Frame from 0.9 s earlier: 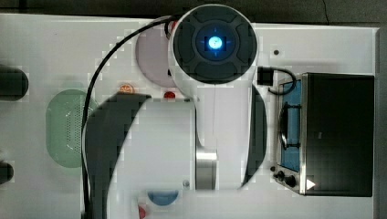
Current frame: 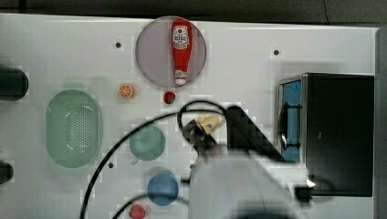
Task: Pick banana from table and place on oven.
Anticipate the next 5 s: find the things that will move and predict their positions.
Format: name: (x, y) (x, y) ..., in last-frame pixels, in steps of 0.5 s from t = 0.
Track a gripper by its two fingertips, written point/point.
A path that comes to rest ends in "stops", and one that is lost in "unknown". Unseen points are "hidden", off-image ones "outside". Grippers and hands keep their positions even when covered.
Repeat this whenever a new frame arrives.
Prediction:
peeled toy banana: (205, 129) (205, 129) (205, 129) (206, 131) (207, 130) (209, 128) (211, 126) (282, 123) (329, 126) hidden hidden
gripper: (230, 171)/(200, 135) (221, 142)/(202, 118) (219, 141)/(202, 120) (216, 132)/(201, 113) (207, 134)/(198, 124) (205, 134)/(199, 127) (213, 128)/(204, 117) (256, 132)/(246, 116) (337, 136)/(327, 121) (371, 157)/(359, 145) (364, 149)/(336, 129)

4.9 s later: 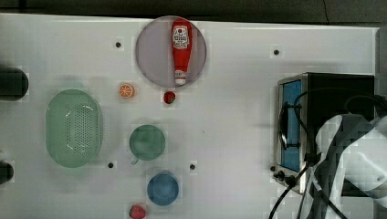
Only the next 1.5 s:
gripper: (365, 151)/(340, 133) (363, 147)/(333, 127) (318, 130)/(285, 101) (217, 132)/(185, 102)

